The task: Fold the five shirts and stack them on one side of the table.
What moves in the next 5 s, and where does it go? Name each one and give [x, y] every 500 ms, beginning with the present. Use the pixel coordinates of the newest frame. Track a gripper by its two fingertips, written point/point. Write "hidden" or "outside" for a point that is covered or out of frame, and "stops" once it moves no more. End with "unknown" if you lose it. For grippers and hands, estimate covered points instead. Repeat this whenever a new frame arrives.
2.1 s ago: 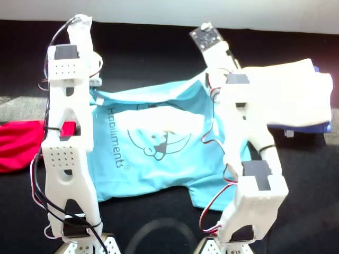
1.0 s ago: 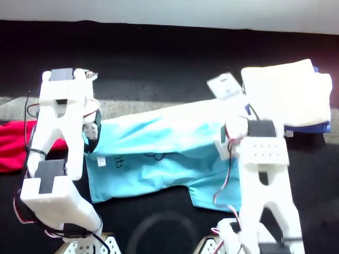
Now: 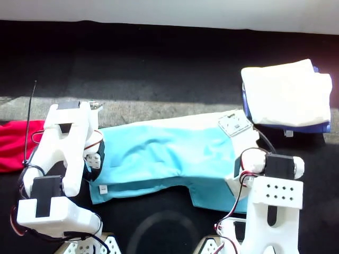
light blue T-shirt: [172, 159] [172, 160] [171, 160] [171, 161] [171, 161] [169, 143] [167, 132] stops
left gripper: [87, 179]/[92, 181] [87, 179]/[92, 181] [86, 173]/[93, 175] [80, 146]/[98, 147] [80, 150]/[95, 153] [83, 127]/[96, 128] [84, 114]/[97, 115] [85, 127]/[98, 130] [88, 146]/[100, 150] [79, 144]/[91, 143] [84, 150]/[96, 151]
right gripper: [236, 189]/[240, 188] [236, 195]/[241, 194] [237, 196]/[243, 194] [236, 178]/[251, 173] [222, 151]/[237, 147] [220, 127]/[234, 123] [219, 112]/[234, 109] [213, 115]/[228, 112] [201, 126]/[215, 121] stops

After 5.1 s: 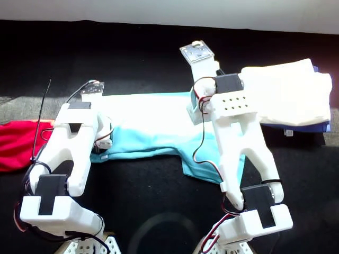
left gripper: [86, 151]/[97, 154] [86, 153]/[99, 157] [92, 153]/[99, 155] stops
right gripper: [200, 127]/[214, 122] [197, 137]/[211, 130] [205, 158]/[217, 150] [204, 167]/[215, 159] [197, 173]/[209, 164] [198, 175]/[209, 166] [198, 165]/[211, 157] [196, 172]/[209, 164] [201, 183]/[211, 176] [206, 187]/[214, 182] [212, 180]/[218, 177]

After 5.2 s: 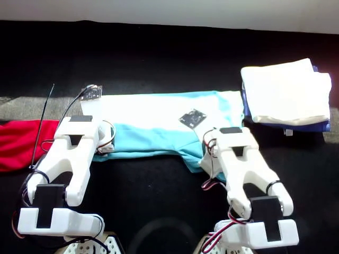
light blue T-shirt: [167, 131] [166, 125] [164, 121] stops
left gripper: [94, 153]/[99, 155] [94, 153]/[99, 155] [94, 153]/[99, 155] [94, 153]/[99, 155] [94, 153]/[99, 155] [90, 150]/[97, 151] [80, 144]/[95, 142] [75, 140]/[94, 137] [77, 139]/[96, 137] [80, 138]/[98, 137] [81, 136]/[95, 136]
right gripper: [215, 177]/[219, 175] [219, 146]/[223, 144] [214, 117]/[218, 115] [205, 101]/[217, 99] [174, 119]/[187, 114] [157, 132]/[170, 126] [172, 127]/[185, 120] [186, 129]/[199, 122] [200, 141]/[214, 134] [215, 152]/[229, 146] [226, 169]/[240, 164]

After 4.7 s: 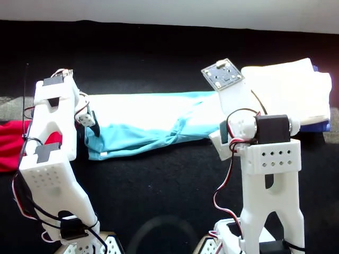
light blue T-shirt: [164, 121] [161, 121] [161, 121] [178, 120] [192, 117] [200, 114] [198, 117] stops
left gripper: [81, 138]/[99, 137] [81, 135]/[92, 135] [87, 130]/[91, 132] [129, 120]/[133, 122] [181, 117]/[185, 119] [211, 116]/[216, 119] [185, 98]/[200, 104] [157, 105]/[170, 110] [137, 108]/[150, 113] [123, 109]/[136, 113] [118, 110]/[130, 113]
right gripper: [220, 157]/[235, 151] [229, 177]/[244, 173] [235, 197]/[250, 195] [234, 207]/[248, 206] [235, 206]/[248, 206] [235, 206]/[248, 206] [235, 206]/[248, 206] [238, 161]/[254, 160] [232, 130]/[249, 129] [219, 109]/[235, 107] [214, 101]/[228, 99]

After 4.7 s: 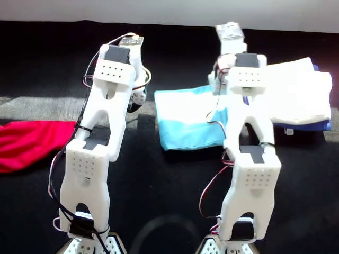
light blue T-shirt: [198, 117] [198, 117] [198, 117] [198, 116] [200, 112] [201, 111] [200, 114] [200, 114] [201, 114] [207, 109] [228, 90]
left gripper: [118, 110]/[130, 113] [118, 110]/[130, 113] [118, 110]/[130, 113] [118, 110]/[130, 113] [118, 110]/[130, 113] [118, 109]/[130, 113] [117, 110]/[129, 113] [114, 112]/[126, 115] [114, 112]/[126, 115] [113, 112]/[125, 115] [106, 112]/[119, 114]
right gripper: [214, 100]/[229, 98] [215, 101]/[228, 99] [216, 103]/[226, 101] [217, 103]/[226, 101] [223, 98]/[229, 97] [223, 97]/[230, 96] [215, 101]/[228, 100] [215, 105]/[229, 104] [216, 108]/[225, 107] [222, 103]/[226, 102] [230, 83]/[235, 82]

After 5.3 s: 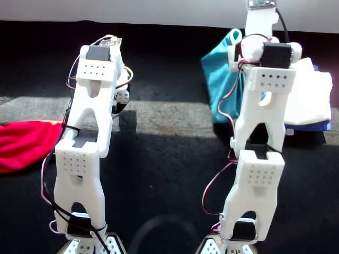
light blue T-shirt: [241, 78] [266, 83] [276, 86] [286, 81] [285, 83] [284, 85] [286, 86] stops
left gripper: [103, 112]/[115, 114] [103, 112]/[115, 114] [103, 112]/[115, 114] [103, 112]/[115, 114] [101, 112]/[113, 114] [98, 112]/[111, 114] [97, 107]/[110, 109] [47, 116]/[62, 114] [39, 125]/[52, 122] [46, 132]/[54, 130] [50, 135]/[54, 133]
right gripper: [235, 70]/[240, 70] [273, 74]/[278, 75] [294, 79]/[299, 79] [304, 77]/[308, 78] [301, 78]/[311, 79] [299, 78]/[313, 81] [311, 81]/[325, 85] [305, 77]/[318, 84] [286, 109]/[300, 114] [265, 150]/[279, 152] [244, 187]/[259, 188]

